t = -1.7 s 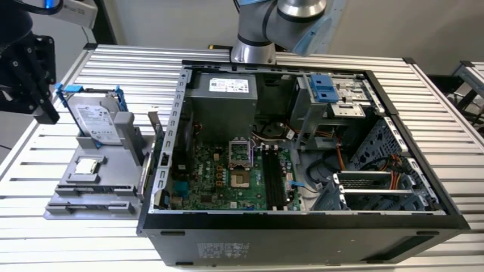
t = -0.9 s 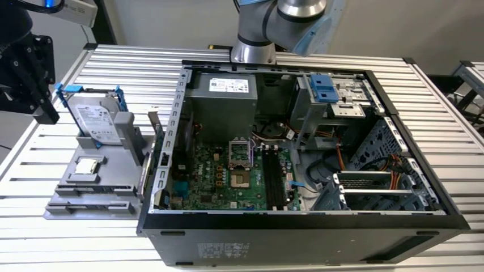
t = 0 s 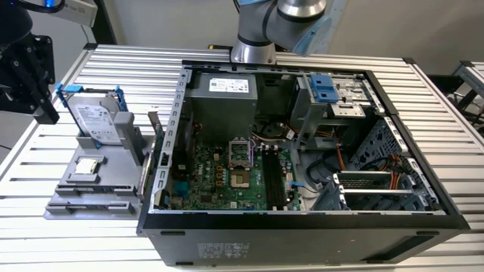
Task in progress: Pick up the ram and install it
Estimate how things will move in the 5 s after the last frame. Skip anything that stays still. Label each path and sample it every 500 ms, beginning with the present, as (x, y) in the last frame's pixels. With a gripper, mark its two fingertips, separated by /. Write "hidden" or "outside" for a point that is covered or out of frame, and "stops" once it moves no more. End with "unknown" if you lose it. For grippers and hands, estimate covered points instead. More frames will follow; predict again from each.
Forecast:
gripper: (50, 119)/(50, 119) (50, 119)/(50, 119) (50, 120)/(50, 120) (50, 120)/(50, 120) (50, 120)/(50, 120) (50, 121)/(50, 121) (52, 122)/(52, 122) (55, 126)/(55, 126) stops

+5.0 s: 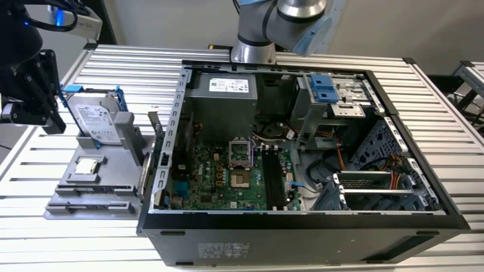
gripper: (57, 129)/(57, 129) (59, 131)/(59, 131) (59, 132)/(59, 132) (59, 132)/(59, 132) (60, 133)/(60, 133) (61, 135)/(61, 135) (63, 136)/(63, 136) (64, 138)/(64, 138) (65, 140)/(65, 140) (66, 141)/(66, 141) (67, 143)/(67, 143)

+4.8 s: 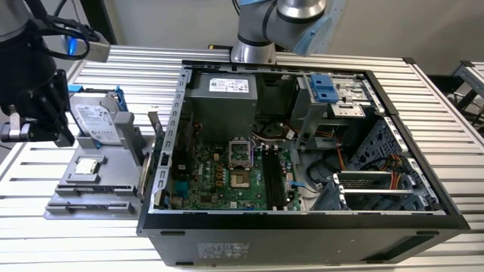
gripper: (67, 142)/(67, 142) (69, 145)/(69, 145) (71, 149)/(71, 149) (70, 155)/(70, 155) (71, 160)/(71, 160) stops

